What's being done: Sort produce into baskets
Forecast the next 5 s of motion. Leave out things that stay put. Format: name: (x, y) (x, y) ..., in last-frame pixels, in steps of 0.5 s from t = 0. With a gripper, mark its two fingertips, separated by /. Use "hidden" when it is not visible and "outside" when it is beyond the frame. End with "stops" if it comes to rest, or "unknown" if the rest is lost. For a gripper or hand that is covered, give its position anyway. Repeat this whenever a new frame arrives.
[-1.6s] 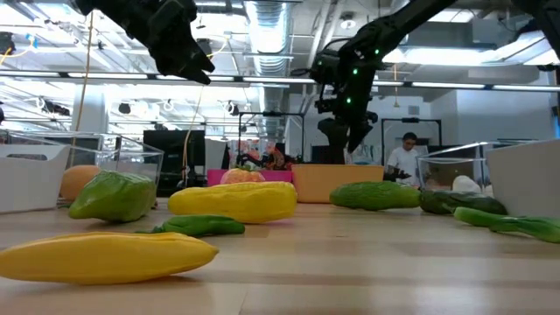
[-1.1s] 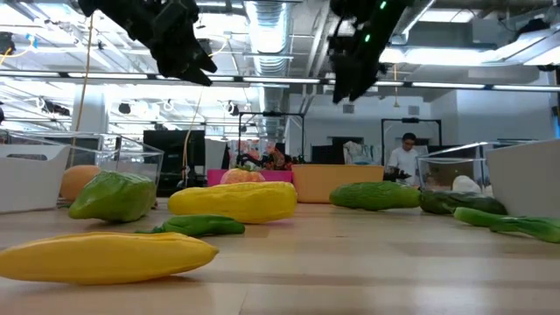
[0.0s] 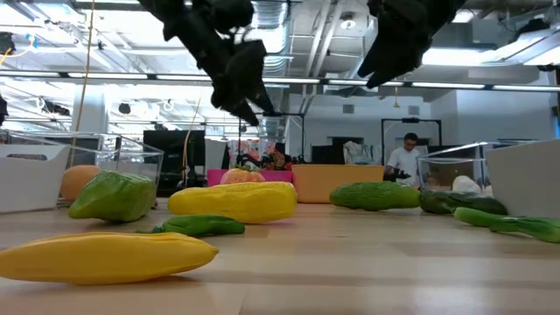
orange-red tomato: (242, 185) (242, 185) (242, 185) (242, 185) (269, 157) (301, 124) (317, 111) (313, 131) (314, 148) (313, 153) (311, 158)
robot's left gripper: (258, 124)/(272, 115) (248, 164)/(261, 167) (243, 168)/(256, 173) (237, 188)/(248, 196) (239, 194)/(247, 200) (291, 147)/(303, 143) (309, 113)/(324, 112) (305, 142)/(321, 143) (308, 153)/(324, 156) (307, 153)/(323, 157) (301, 158)/(317, 163)

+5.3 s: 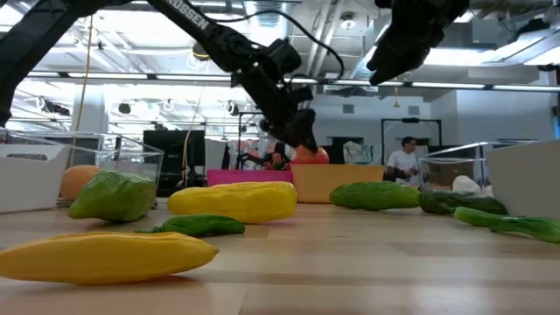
orange-red tomato: (310, 161) (313, 166) (316, 170) (318, 174) stops
robot's left gripper: (300, 148)/(316, 151) (287, 113)/(299, 109) (261, 84)/(271, 79) (247, 97)/(257, 92) (254, 93)/(262, 88) stops
robot's right gripper: (368, 69)/(371, 84) (415, 23)/(393, 64) outside/(466, 40) outside outside outside outside outside outside outside outside/(399, 45)

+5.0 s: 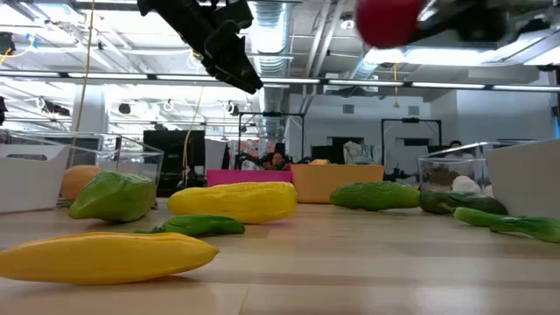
dark red tomato with green stem: (388, 18) (349, 88) (359, 142) (364, 151) (368, 160) stops
light green gourd: (114, 196) (114, 196) (114, 196) (114, 196) (114, 196) (114, 196) (114, 196) (114, 196) (114, 196) (118, 194) (140, 183)
robot's left gripper: (255, 92)/(261, 88) (255, 92)/(259, 90) (254, 93)/(258, 91) (254, 93)/(258, 91) (254, 93)/(258, 91) (238, 102)/(223, 106) (197, 107)/(152, 90) (167, 131)/(96, 118) (163, 162)/(84, 165) (168, 178)/(91, 188) (160, 209)/(91, 222)
robot's right gripper: outside/(399, 45) (339, 87)/(360, 99) (348, 145)/(372, 145) (355, 162)/(378, 159) (352, 161)/(380, 159) (352, 161)/(380, 159) (348, 129)/(376, 132) (339, 89)/(364, 100) (336, 66)/(356, 84) (339, 43)/(354, 69) (338, 32)/(352, 62)

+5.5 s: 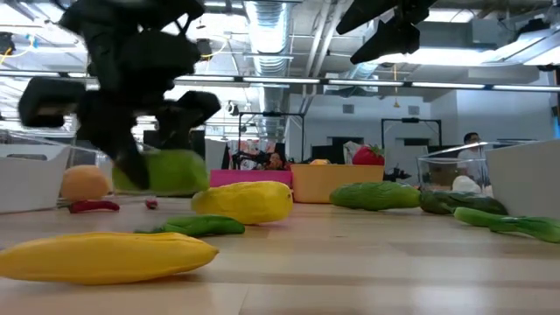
light green gourd: (161, 172) (235, 123) (252, 123) (249, 131) hidden hidden hidden hidden hidden hidden hidden
green cucumber: (375, 195) (375, 195) (375, 195) (375, 195) (375, 195) (375, 195) (375, 195) (375, 195) (375, 195) (355, 185) (316, 156)
robot's left gripper: (183, 181)/(151, 188) (246, 129)/(229, 136) (258, 122)/(252, 130) (254, 128)/(251, 134) (251, 131)/(247, 144) (249, 124)/(245, 138) (219, 92)/(218, 89) (207, 97)/(198, 85) (208, 90)/(196, 75) (213, 81)/(196, 65) (195, 71)/(180, 54)
robot's right gripper: (338, 32)/(352, 62) (338, 32)/(352, 62) (338, 32)/(352, 62) (338, 32)/(352, 62) (337, 34)/(351, 63) (331, 49)/(351, 73) (324, 123)/(348, 132) (335, 176)/(361, 174) (352, 210)/(373, 204) (344, 205)/(358, 204) (272, 143)/(285, 149)

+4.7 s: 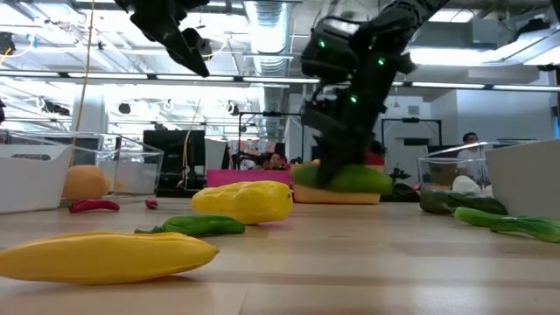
green cucumber: (341, 179) (299, 140) (270, 123) (263, 133) (262, 136) hidden hidden hidden hidden hidden hidden
bumpy yellow squash: (243, 202) (243, 202) (243, 202) (243, 202) (243, 202) (243, 202) (243, 202) (242, 200) (237, 189) (232, 177) (193, 138)
robot's left gripper: (206, 75)/(190, 59) (184, 86)/(173, 70) (190, 94)/(182, 81) (193, 93)/(184, 81) (193, 92)/(184, 81) (199, 85)/(188, 71) (231, 102)/(207, 89) (232, 185)/(196, 188) (231, 216)/(199, 223) (225, 216)/(211, 219) (188, 149)/(174, 143)
robot's right gripper: (319, 187)/(331, 189) (257, 118)/(268, 125) (259, 114)/(269, 119) (250, 131)/(261, 135) (249, 130)/(262, 135) (252, 102)/(265, 108) (275, 39)/(283, 52) (277, 24)/(281, 43) (278, 12)/(281, 37) (324, 58)/(330, 73) (340, 69)/(345, 80)

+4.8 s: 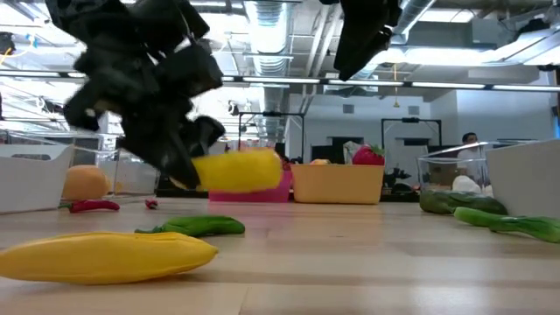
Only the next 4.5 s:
bumpy yellow squash: (228, 171) (141, 90) (31, 92) (6, 105) (4, 108) (4, 107) (4, 118) (4, 146) hidden hidden
robot's left gripper: (212, 188)/(199, 188) (129, 110)/(115, 98) outside outside outside outside outside outside outside (125, 93)/(110, 77)

